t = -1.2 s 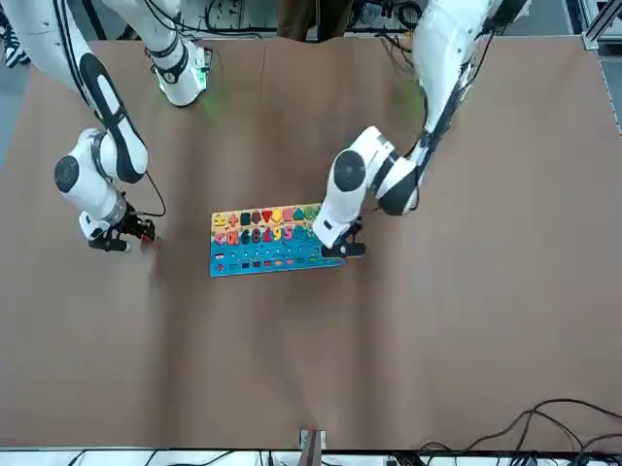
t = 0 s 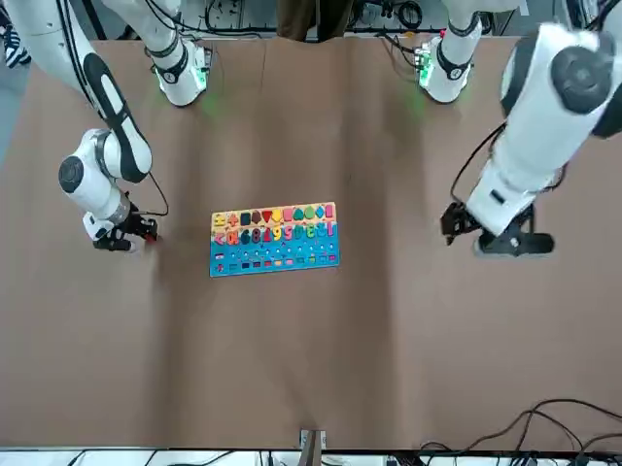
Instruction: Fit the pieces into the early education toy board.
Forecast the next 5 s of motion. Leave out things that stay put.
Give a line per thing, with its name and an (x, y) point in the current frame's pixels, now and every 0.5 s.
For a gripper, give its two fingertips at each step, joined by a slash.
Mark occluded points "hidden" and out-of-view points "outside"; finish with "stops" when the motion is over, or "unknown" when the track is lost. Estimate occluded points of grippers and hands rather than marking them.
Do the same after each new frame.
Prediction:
small red bar piece: (150, 238) (155, 237) (161, 236) (177, 232) (201, 228) (211, 236) (214, 247) (217, 251) stops
left gripper: (154, 240)/(155, 233) (160, 239)/(161, 232) (166, 238)/(167, 231) (181, 235)/(183, 228) (205, 231)/(208, 224) (216, 237)/(219, 231) (218, 249)/(221, 242) (221, 252)/(224, 246) (222, 254)/(224, 248) stops
right gripper: (449, 245)/(444, 233) (484, 233)/(481, 221) (519, 221)/(518, 209) (540, 216)/(539, 205) (540, 220)/(539, 208) (541, 219)/(540, 208) (538, 219)/(537, 208) stops

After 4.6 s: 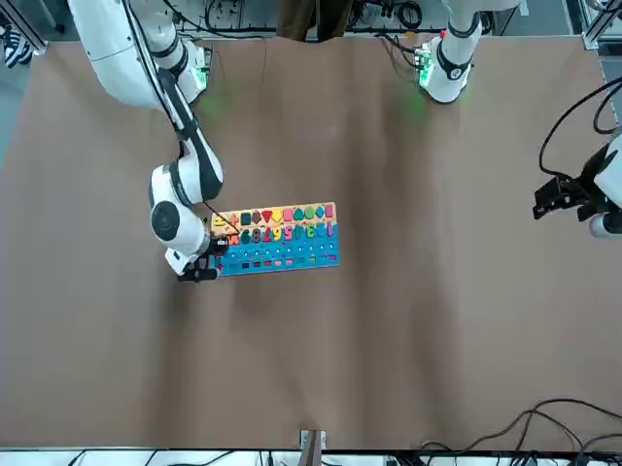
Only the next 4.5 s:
left gripper: (223, 256)/(225, 249) (224, 256)/(225, 250) (224, 257)/(225, 251) (224, 257)/(225, 251) (227, 257)/(228, 250) (230, 257)/(230, 249) (197, 244)/(200, 233) (128, 202)/(128, 191) (98, 204)/(99, 195) (67, 206)/(70, 198)
right gripper: (535, 219)/(535, 208) (535, 219)/(535, 208) (535, 219)/(535, 208) (535, 219)/(535, 208) (535, 219)/(535, 208) (535, 219)/(535, 208) (540, 219)/(539, 208) (549, 217)/(547, 206) (548, 213)/(547, 202) (547, 210)/(546, 198)

